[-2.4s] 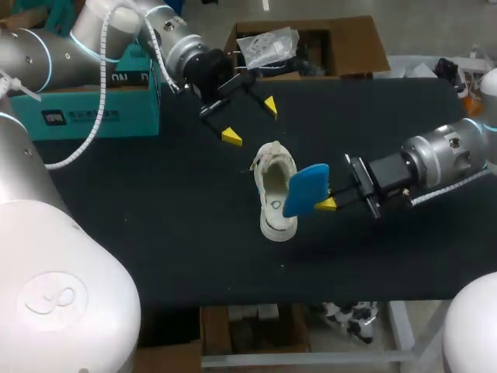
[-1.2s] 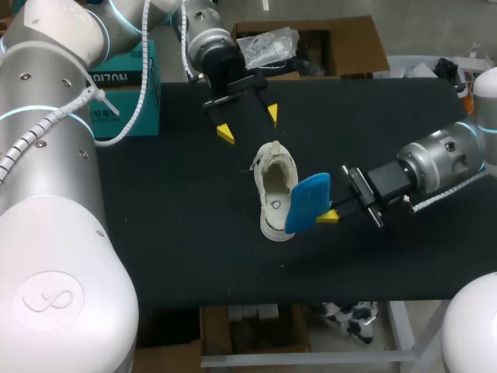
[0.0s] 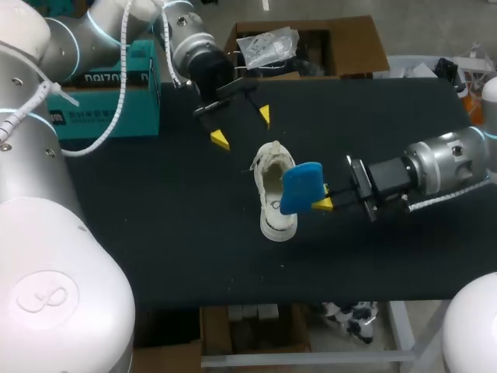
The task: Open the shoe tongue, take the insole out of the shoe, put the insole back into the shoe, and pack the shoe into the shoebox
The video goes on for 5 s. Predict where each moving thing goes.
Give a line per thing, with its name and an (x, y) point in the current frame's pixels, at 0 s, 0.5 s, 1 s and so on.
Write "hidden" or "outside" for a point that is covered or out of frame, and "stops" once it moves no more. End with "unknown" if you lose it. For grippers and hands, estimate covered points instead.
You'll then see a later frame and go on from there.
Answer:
blue and white insole: (302, 188) (297, 183) (291, 184) (284, 189) (278, 192) (276, 194) (274, 195) (275, 191) (275, 196) (276, 200) (276, 200)
robot's left gripper: (247, 127) (244, 152) (252, 166) (264, 183) (260, 186) (261, 191) (268, 190) stops
robot's right gripper: (318, 204) (310, 193) (311, 195) (297, 200) (295, 203) (292, 205) (290, 205) (290, 203) (289, 206) (291, 211) (288, 204)

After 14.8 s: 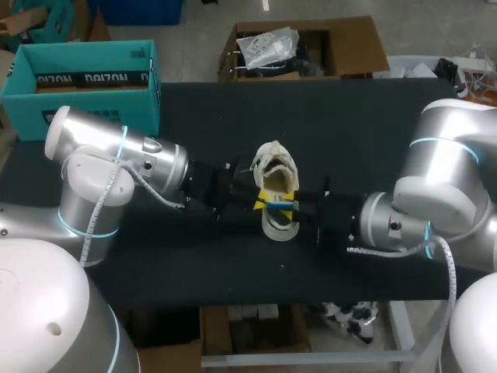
robot's left gripper: (264, 199) (265, 198) (269, 199) (268, 199) (268, 200) (268, 199) (249, 184) (232, 175) (226, 169) stops
robot's right gripper: (288, 206) (288, 207) (289, 207) (288, 207) (287, 209) (288, 208) (291, 214) (294, 213) (277, 199) (272, 207) (275, 213)

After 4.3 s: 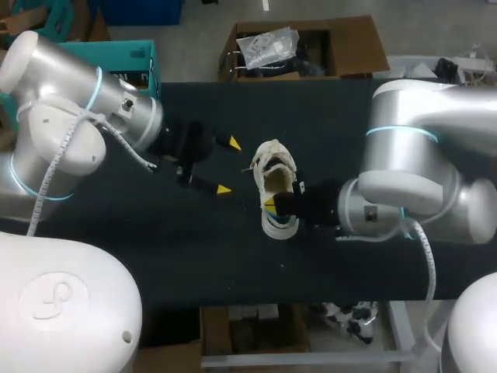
robot's left gripper: (229, 166) (229, 166) (229, 167) (230, 172) (229, 174) (237, 182) (248, 185) (257, 194) (260, 189) (254, 184) (256, 180)
robot's right gripper: (272, 205) (275, 210) (276, 211) (286, 191) (306, 183) (338, 174) (378, 171) (391, 164) (397, 160) (407, 165) (421, 169)

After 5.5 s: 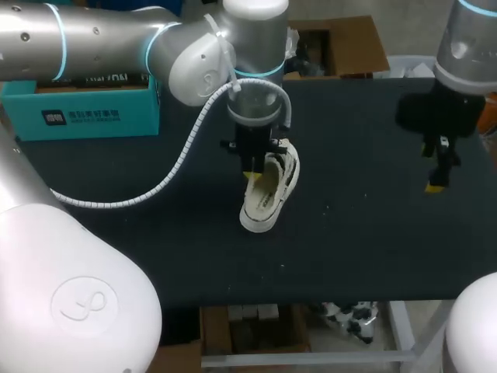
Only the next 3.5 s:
white sneaker: (271, 185) (273, 157) (245, 94) (176, 78) (106, 63) (72, 55) (77, 60) (84, 70)
blue and white insole: (269, 189) (271, 161) (242, 96) (173, 81) (103, 65) (69, 57) (74, 63) (82, 73)
robot's left gripper: (252, 173) (264, 140) (238, 70) (163, 22) (90, 29) (51, 25) (61, 29) (77, 58)
robot's right gripper: (429, 168) (439, 169) stops

